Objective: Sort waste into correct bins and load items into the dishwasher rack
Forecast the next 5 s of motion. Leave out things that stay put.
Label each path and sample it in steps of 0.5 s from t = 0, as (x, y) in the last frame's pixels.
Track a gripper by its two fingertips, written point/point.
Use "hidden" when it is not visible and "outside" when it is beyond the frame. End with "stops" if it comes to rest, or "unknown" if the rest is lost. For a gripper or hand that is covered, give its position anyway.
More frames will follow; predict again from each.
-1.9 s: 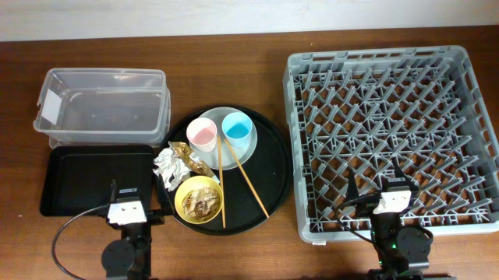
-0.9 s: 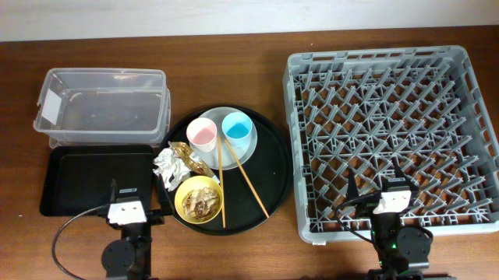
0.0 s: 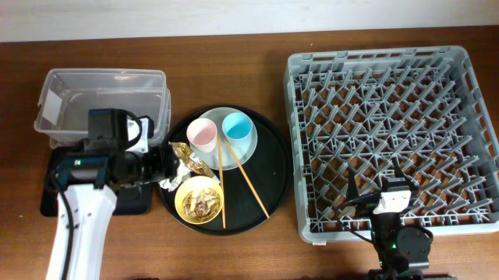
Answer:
crumpled white napkin: (172, 170) (172, 170) (172, 170) (173, 170) hidden hidden hidden (133, 117) stops
gold wrapper: (193, 162) (193, 162) (193, 162) (196, 162) (194, 164) (192, 165) (194, 164) (196, 164) hidden (116, 108) (119, 88)
left gripper: (172, 149)/(173, 177) (167, 143)/(169, 170) (168, 164)/(183, 171) (171, 175)/(185, 173) (148, 140)/(160, 139) (144, 124)/(155, 129) (162, 138)/(171, 152) (181, 152)/(187, 176) (189, 160)/(192, 171) (141, 125)/(146, 131) (120, 84)/(124, 89)

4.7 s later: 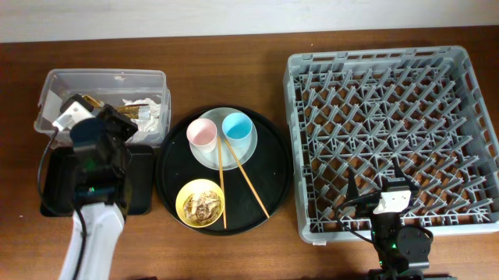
gold wrapper: (116, 108) (123, 91) (129, 96) stops
yellow bowl: (200, 203) (200, 203) (200, 203) (200, 203) (200, 203) (200, 203) (193, 188) (132, 163) (98, 152) (102, 161) (118, 163)
food scraps: (202, 207) (202, 207) (202, 207) (202, 207) (202, 207) (202, 207) (195, 193) (134, 188) (98, 186) (101, 189) (99, 190)
left gripper: (116, 107)/(122, 111) (146, 105)/(149, 117) (198, 162)/(207, 177) (218, 203)/(237, 208) (215, 208)/(232, 212) (218, 207)/(229, 211) (212, 194)/(221, 197) (138, 163)/(143, 166) (91, 148)/(95, 151) (88, 156)/(91, 160) (114, 157)/(118, 161)

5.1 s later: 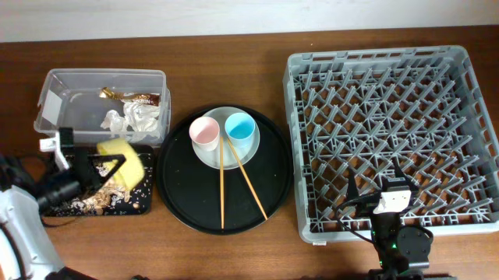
yellow bowl: (122, 163) (179, 194) (189, 190) (193, 188) stops
wooden chopstick: (247, 179) (247, 179) (247, 179) (247, 179) (247, 179) (247, 179) (247, 179) (247, 180) (259, 172) (290, 149) (320, 127)
left gripper: (121, 156)/(125, 160) (196, 194)/(204, 197) (205, 193)/(216, 196) (197, 168)/(209, 178) (178, 126)/(191, 150) (167, 102)/(179, 133) stops
right gripper: (350, 168)/(395, 162) (350, 168)/(395, 162) (350, 168)/(395, 162) (342, 154)/(383, 145) (327, 130)/(362, 118) (302, 134)/(331, 121) (261, 182)/(282, 171) (247, 199)/(259, 193) (262, 188)/(268, 186) (292, 165)/(297, 163) (320, 143)/(325, 142)

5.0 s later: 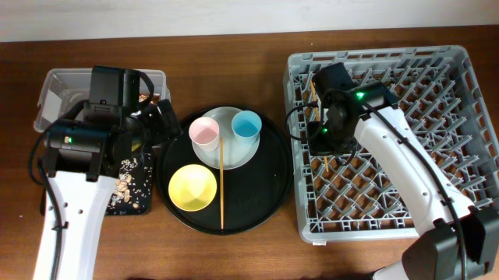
wooden chopstick: (320, 127) (324, 127) (329, 126) (331, 126) (314, 126) (316, 131) (311, 144) stops
right gripper: (320, 143)/(325, 142) (324, 144)/(330, 143) (328, 145)/(334, 144) (330, 146)/(336, 146) (314, 148)/(320, 147) (315, 153)/(320, 152) (280, 152)/(302, 155) (245, 181)/(264, 183) (214, 208)/(230, 208) (214, 208)/(228, 208) (217, 210)/(223, 210)

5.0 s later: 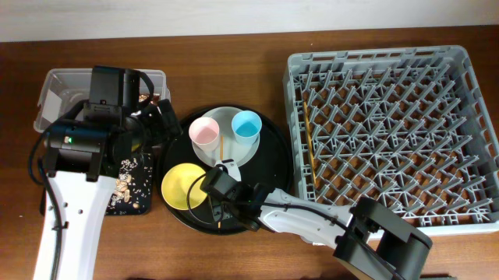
wooden chopstick: (221, 182) (219, 183) (315, 143) (314, 148) (312, 161) (309, 153) stops
blue cup: (246, 128) (243, 126) (243, 126) (243, 126) (243, 126) (243, 126) hidden hidden (269, 64) (293, 83) (308, 83)
pink cup: (204, 133) (194, 133) (199, 135) stops
right gripper: (218, 210)/(223, 210) (220, 210)/(226, 209) (313, 176)/(318, 176) (312, 169)/(318, 169) (309, 175)/(318, 174) (305, 154)/(322, 154) (264, 145)/(277, 141) (244, 122)/(253, 116) (270, 74)/(278, 67) (299, 85)/(302, 79) (311, 97)/(318, 87)

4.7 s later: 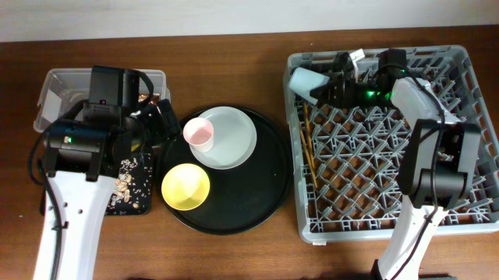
pink cup: (199, 135) (199, 135) (199, 135) (199, 135) (199, 135) (224, 132) (266, 127) (307, 123) (318, 132) stops
right gripper: (311, 94)/(316, 86) (312, 100)/(319, 87) (323, 104)/(330, 90) (260, 131)/(269, 122) (199, 147)/(209, 138) (225, 139)/(231, 132) (273, 129)/(278, 123) (316, 131)/(320, 124) (299, 152)/(303, 138) (205, 199)/(215, 184) (178, 212)/(187, 201)

